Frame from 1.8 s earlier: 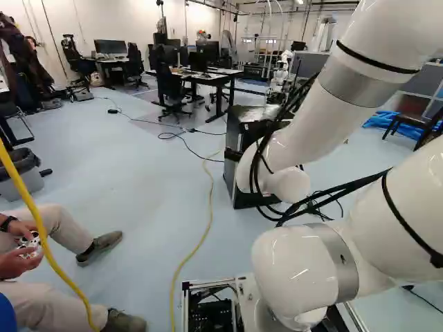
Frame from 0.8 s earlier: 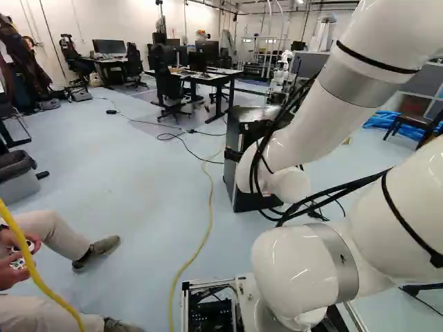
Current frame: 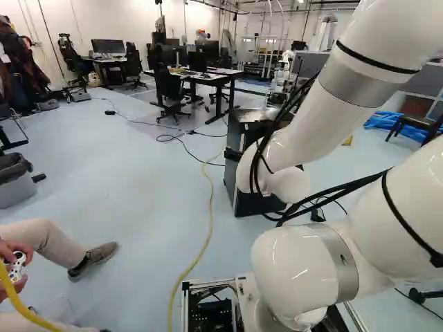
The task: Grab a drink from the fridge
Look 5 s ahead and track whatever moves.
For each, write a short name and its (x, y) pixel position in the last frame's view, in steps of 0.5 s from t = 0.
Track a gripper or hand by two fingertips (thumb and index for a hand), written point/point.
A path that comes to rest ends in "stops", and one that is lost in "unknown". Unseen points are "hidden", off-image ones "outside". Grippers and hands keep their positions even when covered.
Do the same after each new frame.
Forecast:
black mini fridge door: (269, 172) (271, 174) (272, 176) stops
hand on the left: (4, 278)/(26, 276) (0, 286)/(20, 284) (0, 294)/(14, 295) (0, 301)/(8, 302) stops
hand on the right: (15, 261)/(27, 262) (8, 269)/(21, 270) (0, 276)/(14, 280) (0, 281)/(10, 288) (0, 282)/(9, 292) (0, 283)/(6, 292) (0, 284)/(7, 290) stops
robot's right gripper: (229, 149)/(259, 148) (229, 149)/(259, 148) (229, 149)/(259, 148) (229, 149)/(259, 148) (229, 149)/(259, 148) (232, 146)/(262, 147) (236, 144)/(266, 148) (242, 144)/(270, 150) (246, 142)/(274, 150) stops

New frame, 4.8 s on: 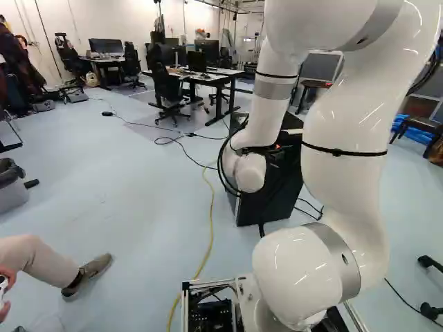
robot's right gripper: (248, 140)/(276, 147) (247, 144)/(274, 150) (245, 150)/(271, 155) (242, 149)/(268, 154) (242, 148)/(268, 153) (244, 146)/(269, 152) (246, 144)/(270, 151) (248, 143)/(272, 150) (250, 142)/(274, 149) (252, 142)/(276, 149) (256, 144)/(281, 152)

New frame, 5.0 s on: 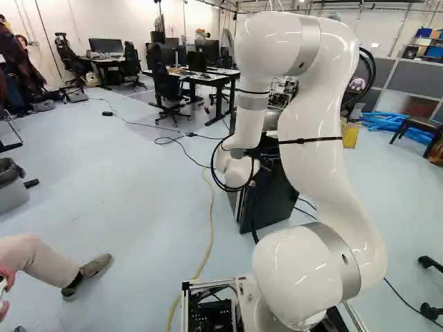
black mini fridge door: (276, 183) (279, 187) (281, 190) (284, 193) (292, 196) (299, 199) (307, 203) (317, 204) (326, 205) (333, 204) (338, 203)
robot's right gripper: (256, 144)/(281, 152) (261, 148)/(287, 157) (267, 154)/(295, 163) (274, 160)/(305, 170) (285, 167)/(319, 179) (301, 174)/(337, 189) (320, 180)/(357, 199) (339, 184)/(377, 209) (356, 187)/(392, 214) (372, 188)/(406, 218) (388, 189)/(420, 220)

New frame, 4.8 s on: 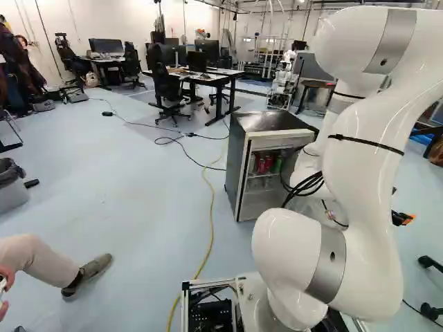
robot's right gripper: (382, 189)/(414, 219) (398, 190)/(428, 222) (413, 191)/(441, 224) (420, 195)/outside (419, 200)/outside (399, 194)/(439, 227) (369, 180)/(409, 207) (347, 170)/(385, 191) (346, 167)/(382, 187) (346, 165)/(382, 185) (347, 163)/(382, 182)

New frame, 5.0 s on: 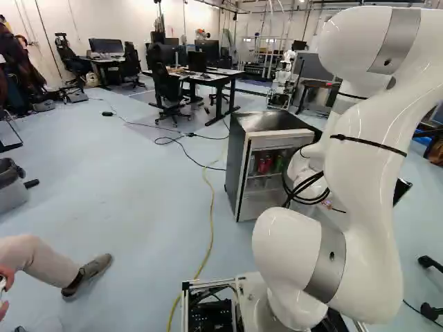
robot's right gripper: (347, 163)/(382, 182) (349, 162)/(383, 181) (351, 160)/(385, 179) (353, 159)/(386, 178) (355, 159)/(387, 178) (356, 159)/(388, 178) (358, 158)/(389, 177) (360, 157)/(391, 175) (360, 158)/(391, 178) (344, 157)/(377, 173) (322, 155)/(355, 168)

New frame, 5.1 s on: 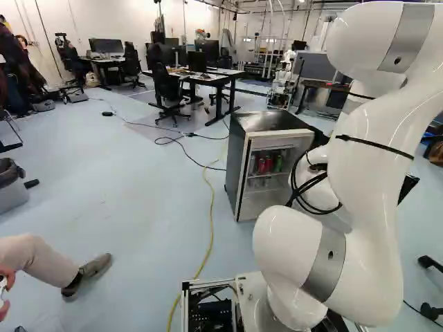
hand on the left: (0, 301)/(8, 302) (0, 304)/(10, 305) (0, 311)/(22, 306) (1, 311)/(26, 305) (1, 315)/(31, 307) (7, 316)/(35, 310) (17, 316)/(39, 314) (26, 315)/(43, 319) (26, 314)/(44, 317) (24, 313)/(44, 317) (21, 313)/(44, 317)
hand on the right: (0, 283)/(8, 289) (0, 285)/(10, 292) (5, 295)/(22, 290) (10, 289)/(25, 289) (14, 291)/(30, 291) (18, 294)/(34, 294) (23, 298)/(38, 299) (28, 302)/(42, 304) (29, 300)/(44, 303) stops
robot's right gripper: (317, 155)/(349, 166) (297, 152)/(327, 160) (279, 157)/(306, 161) (265, 163)/(290, 165) (264, 168)/(288, 171) (261, 173)/(283, 175) (256, 176)/(278, 178) (256, 178)/(276, 180) (258, 177)/(278, 178) (259, 173)/(280, 175) (258, 171)/(278, 172)

